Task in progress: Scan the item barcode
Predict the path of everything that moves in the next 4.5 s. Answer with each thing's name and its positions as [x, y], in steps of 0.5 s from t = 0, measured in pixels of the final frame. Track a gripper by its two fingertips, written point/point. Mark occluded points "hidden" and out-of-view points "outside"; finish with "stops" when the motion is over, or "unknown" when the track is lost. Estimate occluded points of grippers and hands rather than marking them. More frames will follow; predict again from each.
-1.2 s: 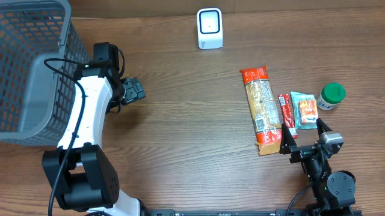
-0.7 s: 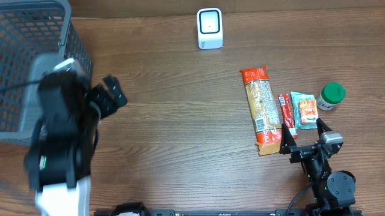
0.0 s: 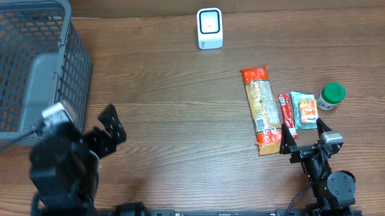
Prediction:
robot's left gripper: [77, 126]/[111, 109] [99, 153]/[128, 138] [85, 126]/[117, 122] [90, 119]/[121, 120] [106, 120]/[134, 117] [118, 130]/[145, 125] stops

